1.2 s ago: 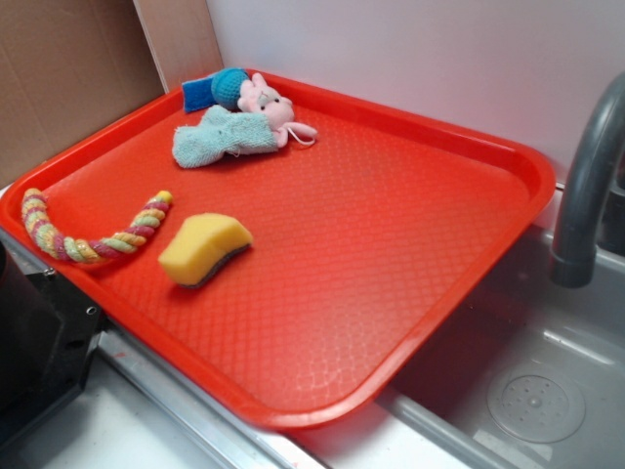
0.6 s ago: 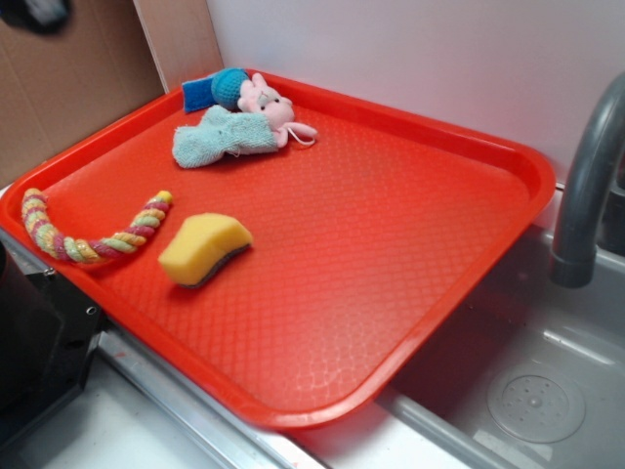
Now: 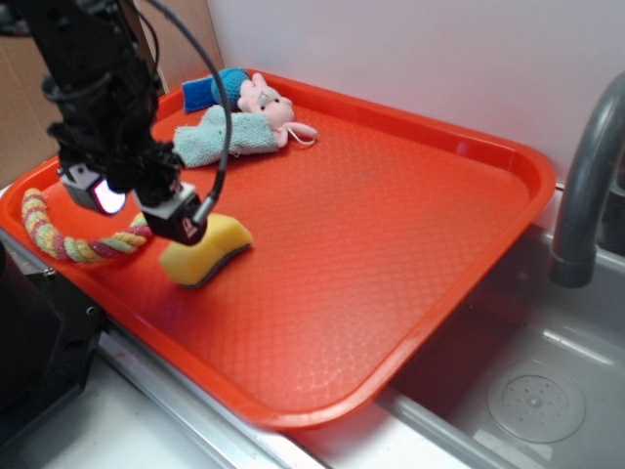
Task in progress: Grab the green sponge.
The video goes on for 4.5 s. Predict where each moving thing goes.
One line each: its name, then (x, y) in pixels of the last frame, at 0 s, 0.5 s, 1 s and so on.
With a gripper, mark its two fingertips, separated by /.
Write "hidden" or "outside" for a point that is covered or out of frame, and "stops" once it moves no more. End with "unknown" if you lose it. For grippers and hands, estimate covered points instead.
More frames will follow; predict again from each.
yellow sponge with dark scouring pad: (205, 250) (211, 252) (221, 252) (221, 251) (221, 250) (226, 260) (217, 264) (142, 136) (88, 29) (93, 0)
robot's right gripper: (127, 209)/(191, 229) (181, 247)/(239, 271) (184, 225)/(245, 247) (185, 191)/(243, 205) (226, 235)/(274, 252) (244, 252)/(271, 264) (233, 252)/(254, 263) (164, 159)/(189, 168) outside outside

